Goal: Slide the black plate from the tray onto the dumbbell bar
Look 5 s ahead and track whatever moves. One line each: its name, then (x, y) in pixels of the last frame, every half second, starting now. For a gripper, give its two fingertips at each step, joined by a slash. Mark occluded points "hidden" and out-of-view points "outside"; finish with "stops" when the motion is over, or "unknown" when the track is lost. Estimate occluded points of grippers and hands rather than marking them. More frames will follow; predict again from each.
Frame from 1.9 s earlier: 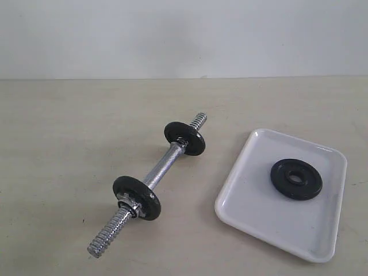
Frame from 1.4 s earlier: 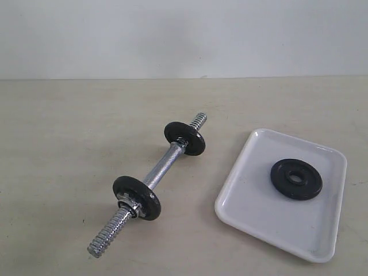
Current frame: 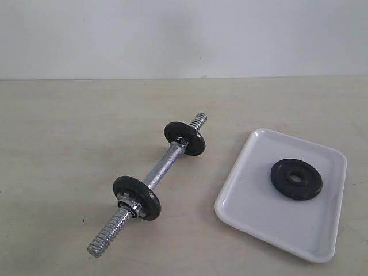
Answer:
robot's left gripper: outside outside outside outside outside outside outside outside outside outside (21, 67)/(23, 67)

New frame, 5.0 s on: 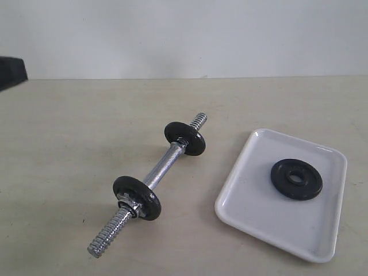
chrome dumbbell bar with black weights: (152, 182) (152, 182) (152, 182) (152, 182) (147, 179) (141, 176) (132, 169) (121, 173) (115, 179) (110, 184) (112, 175)
robot's left gripper: (21, 67)/(23, 67) (128, 142)/(147, 159) (153, 126)/(177, 141) (148, 148)/(170, 164) (159, 144)/(180, 159) (158, 155)/(176, 169) (149, 154)/(157, 162) (141, 162)/(149, 171) (143, 153)/(152, 162) (133, 164)/(142, 174) (134, 151)/(142, 160)
robot's right gripper: outside outside outside outside outside outside outside outside outside (314, 46)/(314, 46) (312, 52)/(312, 52)

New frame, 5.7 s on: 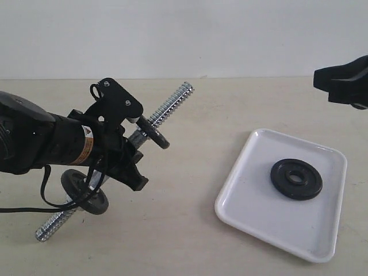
robot's right gripper: (316, 74)/(316, 74) (332, 68)/(332, 68) outside (350, 42)/(350, 42) (358, 33)/(358, 33) outside outside outside outside (353, 153)/(353, 153) (331, 147)/outside

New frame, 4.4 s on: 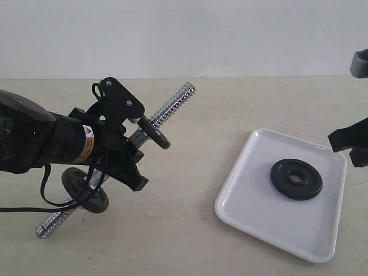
robot's right gripper: (356, 157)/(356, 157) (332, 147)/outside (320, 137)/(365, 136) (306, 161)/(353, 159) (296, 177)/(339, 175) (283, 172)/(323, 170) (278, 180)/(317, 169) (278, 177)/(317, 167) (275, 179)/(314, 170) (277, 182)/(315, 171) (282, 181)/(319, 167)

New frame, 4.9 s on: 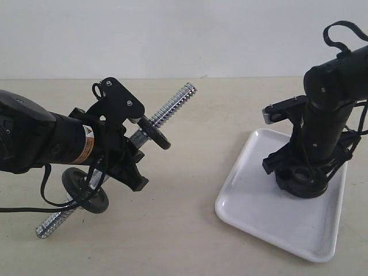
chrome dumbbell bar with black weights: (115, 163) (115, 163) (115, 163) (115, 163) (115, 163) (115, 163) (115, 163) (115, 163) (115, 163) (117, 161) (125, 153)
black weight plate: (302, 178) (305, 177) (305, 177) (305, 177) (297, 177) (286, 177) (281, 180) (280, 183) (279, 187) (276, 160) (266, 108)
robot's left gripper: (135, 144)/(144, 153) (135, 144)/(144, 153) (135, 144)/(144, 153) (135, 144)/(144, 153) (135, 144)/(144, 154) (135, 144)/(144, 153) (135, 144)/(144, 153) (135, 144)/(144, 153) (135, 144)/(144, 153) (136, 144)/(145, 154) (145, 138)/(153, 148)
robot's right gripper: (281, 182)/(319, 169) (282, 181)/(325, 164) (278, 178)/(325, 161) (277, 187)/(324, 171) (252, 192)/(295, 178) (253, 193)/(295, 178) (256, 192)/(292, 180) (254, 190)/(290, 176) (250, 191)/(289, 181) (248, 168)/(288, 159) (231, 113)/(270, 107)

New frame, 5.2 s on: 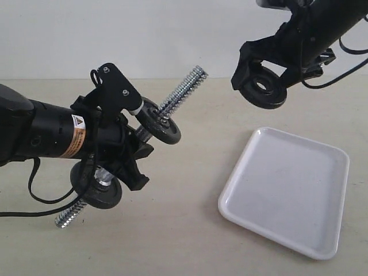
chrome dumbbell bar with black weights: (129, 150) (125, 156) (106, 170) stops
black weight plate: (262, 87) (254, 86) (239, 86) (223, 82) (213, 87) (206, 86) (202, 90) (199, 95) (194, 93) (191, 92) (192, 95)
robot's left gripper: (144, 137)/(152, 147) (140, 145)/(148, 156) (125, 152)/(132, 164) (125, 152)/(132, 164) (125, 152)/(132, 164) (125, 152)/(132, 164) (125, 153)/(133, 164) (125, 152)/(132, 164) stops
robot's right gripper: (234, 83)/(273, 84) (227, 77)/(263, 82) (213, 71)/(247, 82) (196, 59)/(226, 77) (191, 70)/(218, 87) (182, 69)/(208, 88) (167, 79)/(196, 96) (173, 83)/(203, 99) (173, 75)/(203, 92) (164, 76)/(195, 94) (169, 82)/(201, 99)

